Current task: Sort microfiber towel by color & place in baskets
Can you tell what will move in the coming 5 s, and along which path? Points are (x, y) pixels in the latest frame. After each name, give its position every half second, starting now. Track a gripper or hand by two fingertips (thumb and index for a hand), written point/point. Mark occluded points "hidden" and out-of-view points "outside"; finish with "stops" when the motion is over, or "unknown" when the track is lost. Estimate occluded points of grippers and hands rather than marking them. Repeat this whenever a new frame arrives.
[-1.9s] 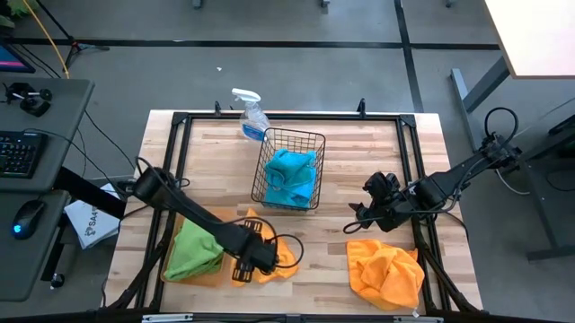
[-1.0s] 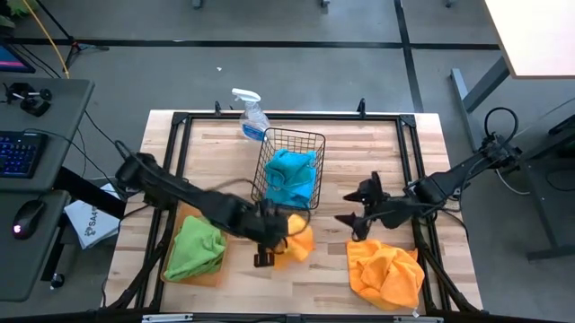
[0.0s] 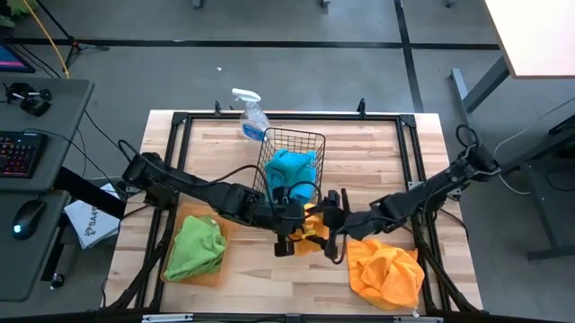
orange microfiber towel: (310, 231) (313, 233) (349, 230) (406, 279) (404, 275) (403, 276) (400, 276) stops
robot's left gripper: (303, 223)/(303, 223) (311, 218)/(311, 225) (285, 210)/(285, 225) (308, 226)/(308, 241) (290, 194)/(290, 206) (255, 169)/(255, 179) (231, 149)/(231, 161) (234, 155)/(233, 165) (229, 168)/(229, 169) stops
robot's right gripper: (303, 237)/(305, 212) (303, 230)/(303, 227) (343, 222)/(343, 221) (393, 282)/(393, 282) (393, 278)/(394, 275) (400, 292)/(400, 272) (403, 282)/(405, 259) (368, 243)/(375, 230) (361, 202)/(361, 202) (356, 199)/(356, 199) (361, 184)/(361, 184)

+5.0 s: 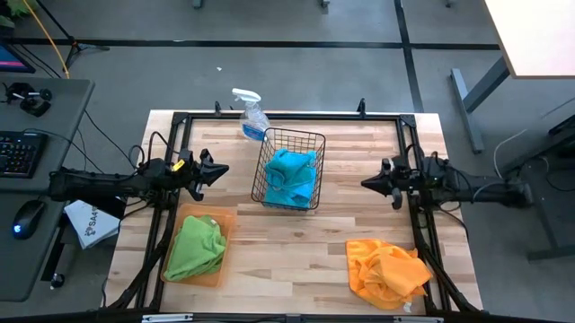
robot's left gripper: (229, 168)/(229, 169) (229, 169)/(229, 169) (229, 169)/(229, 169) (229, 169)/(229, 169) (218, 169)/(218, 169) (223, 176)/(223, 176) (227, 182)/(227, 182) stops

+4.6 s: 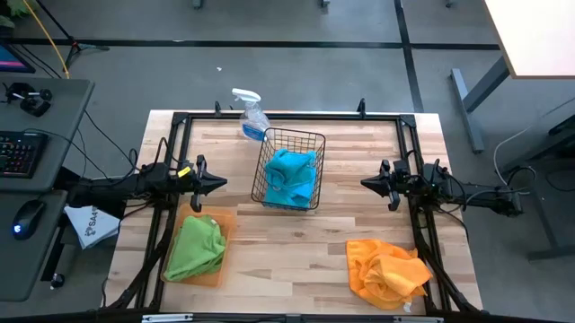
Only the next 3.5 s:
human hand: outside outside (5, 253)/(29, 238) (6, 232)/(25, 216) (6, 220)/(22, 204) stops

